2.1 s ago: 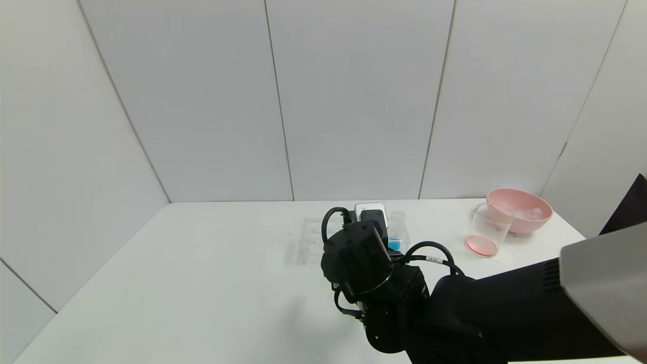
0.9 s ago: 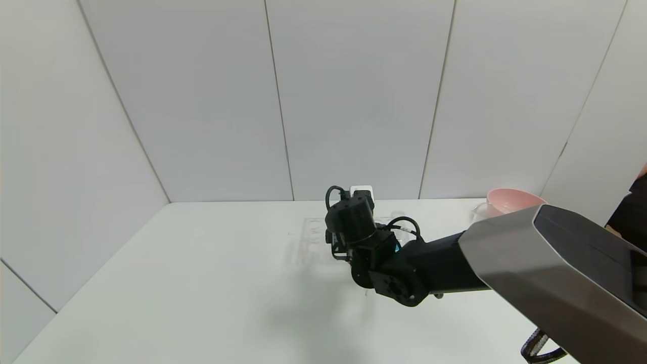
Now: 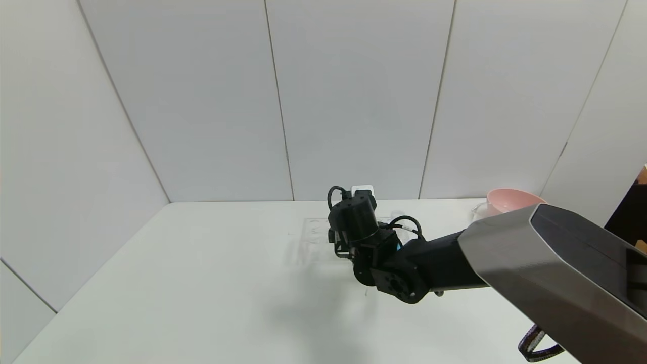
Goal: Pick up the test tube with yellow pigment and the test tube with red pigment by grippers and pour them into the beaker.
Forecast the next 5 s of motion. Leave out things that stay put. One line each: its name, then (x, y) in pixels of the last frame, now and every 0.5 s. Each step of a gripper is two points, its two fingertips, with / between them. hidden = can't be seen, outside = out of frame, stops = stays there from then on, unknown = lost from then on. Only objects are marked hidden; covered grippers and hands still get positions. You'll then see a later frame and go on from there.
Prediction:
test tube with yellow pigment: hidden hidden hidden hidden hidden hidden hidden (449, 235) (528, 216) (563, 208) (583, 206)
robot's right gripper: (338, 225)/(379, 223) (348, 225)/(369, 224) (354, 225)/(366, 225) (355, 224)/(366, 223) (355, 206)/(367, 205) (360, 199)/(373, 198) (378, 223)/(392, 220) (438, 231)/(450, 226) (518, 207)/(528, 203) (573, 205)/(583, 202) (580, 205)/(589, 201)

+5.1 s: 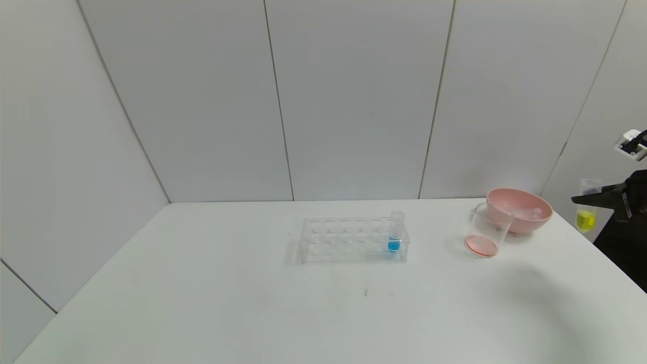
test tube with yellow pigment: (588, 205) (559, 201) (539, 197) (537, 193) (543, 192) (539, 193) (541, 196) (546, 198) (545, 198) stops
robot's right gripper: (577, 200)/(584, 195) (543, 195)/(549, 189) (527, 192)/(531, 185) (523, 193)/(526, 184) (529, 193)/(531, 183) (523, 196)/(525, 186) (527, 202)/(528, 192) (535, 203)/(536, 192) (533, 205)/(534, 194) stops

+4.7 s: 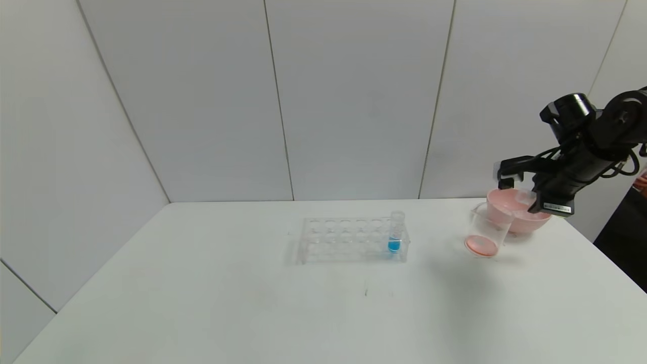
test tube with yellow pigment: (542, 201) (542, 200) (540, 200) (538, 200) (537, 200) (537, 198) (537, 197) (537, 194) (535, 190) (534, 189) (532, 194)
robot's right gripper: (532, 210)/(533, 199) (535, 209)/(535, 197) (534, 209)/(534, 198) (536, 208)/(536, 196) (531, 207)/(530, 195) (533, 204)/(532, 192) (535, 201)/(533, 189) (539, 197)/(535, 186) (536, 195)/(532, 183) (535, 194)/(531, 183) (533, 199)/(529, 187)

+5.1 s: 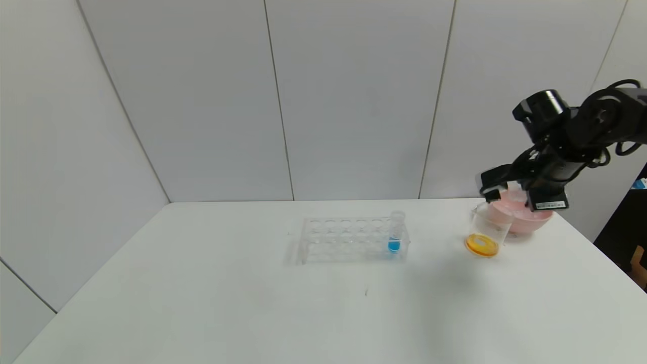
test tube with yellow pigment: (532, 196) (545, 195) (561, 181) (571, 155) (569, 140) (558, 152) (535, 177) (528, 190) (523, 197) (518, 202) (512, 205)
robot's right gripper: (531, 203)/(527, 191) (531, 200)/(533, 190) (548, 178)/(554, 173) (559, 143)/(568, 142) (565, 127)/(576, 128) (549, 144)/(560, 145) (532, 166)/(543, 167) (526, 181)/(536, 181) (524, 183)/(535, 183) (517, 182)/(541, 184) (513, 182)/(545, 184)

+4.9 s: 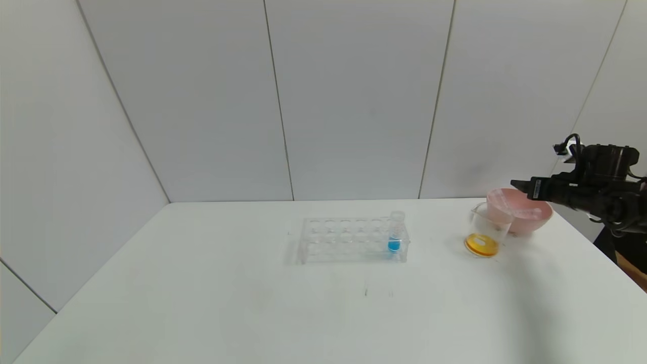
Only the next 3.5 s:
robot's right gripper: (515, 182)/(545, 184) (495, 169)/(530, 171) (465, 163)/(503, 163) (497, 157)/(544, 156) (605, 162)/outside outside stops

